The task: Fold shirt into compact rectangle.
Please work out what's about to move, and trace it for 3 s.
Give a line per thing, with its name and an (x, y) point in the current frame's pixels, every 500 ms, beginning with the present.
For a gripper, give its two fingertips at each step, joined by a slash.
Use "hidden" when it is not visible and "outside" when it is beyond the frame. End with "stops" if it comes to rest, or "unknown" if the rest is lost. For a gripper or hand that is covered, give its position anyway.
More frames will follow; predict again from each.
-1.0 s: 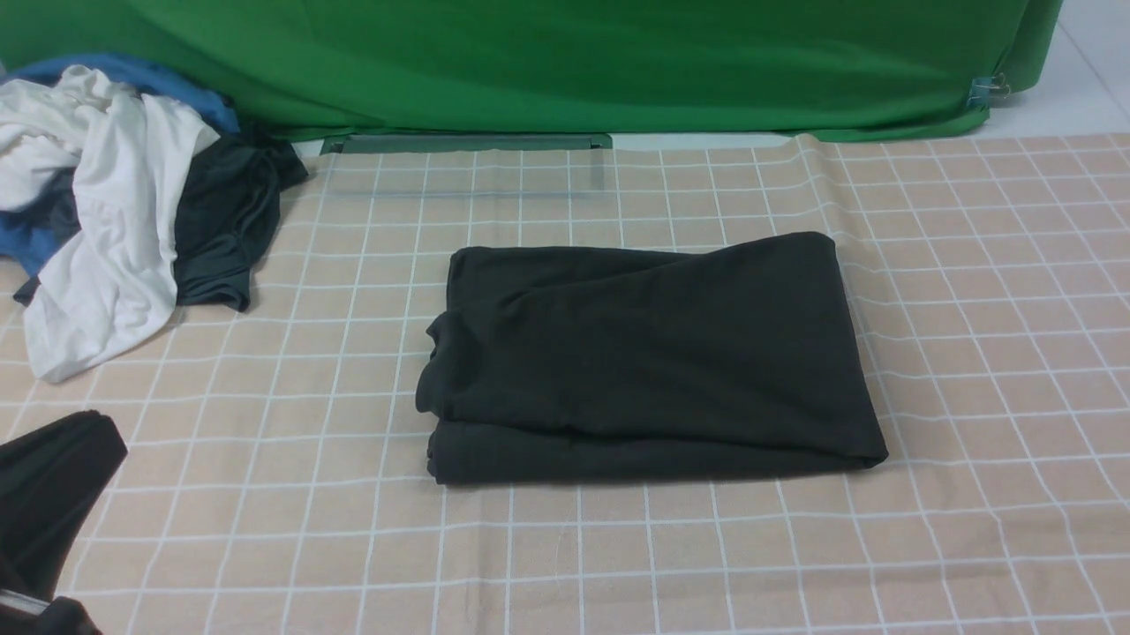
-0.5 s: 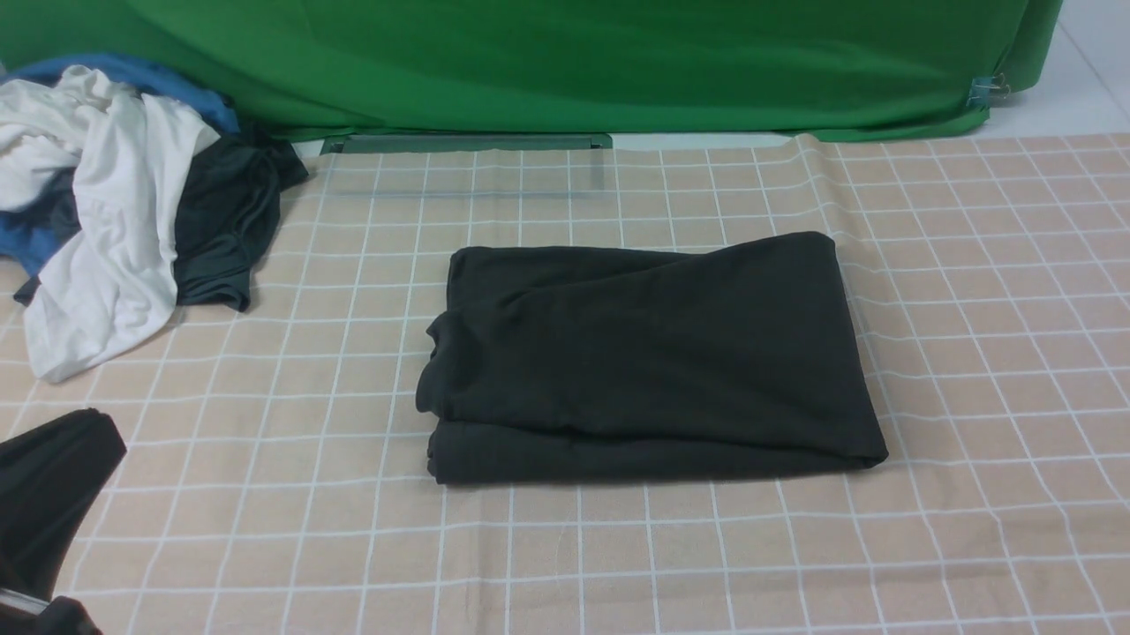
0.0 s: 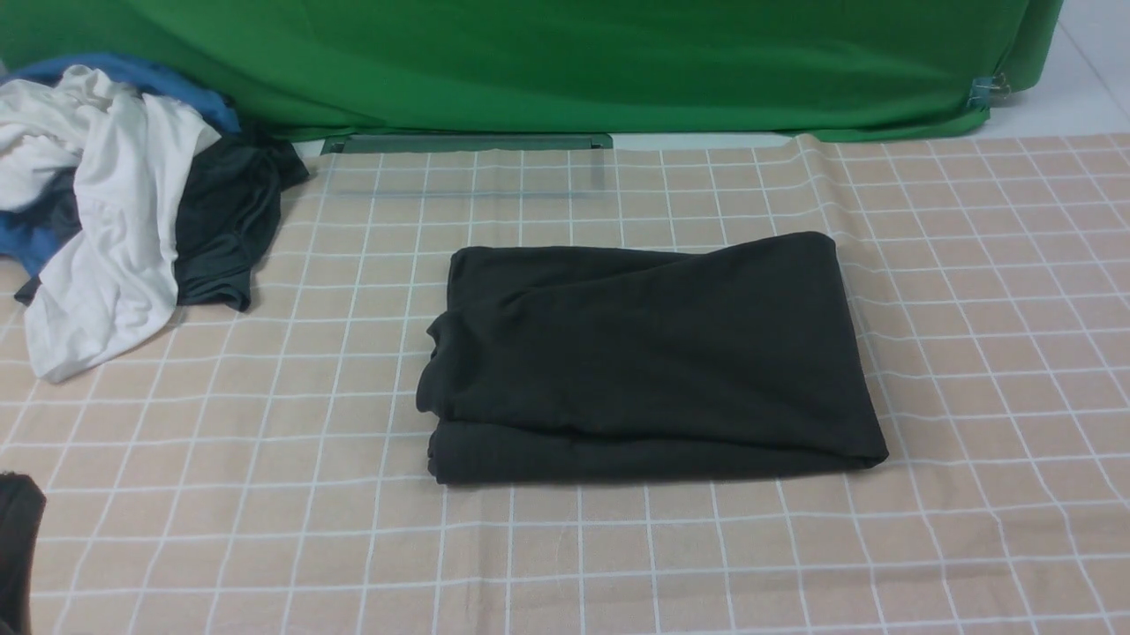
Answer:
robot's left gripper: (13, 488)/(17, 488) (47, 536)/(51, 536) stops

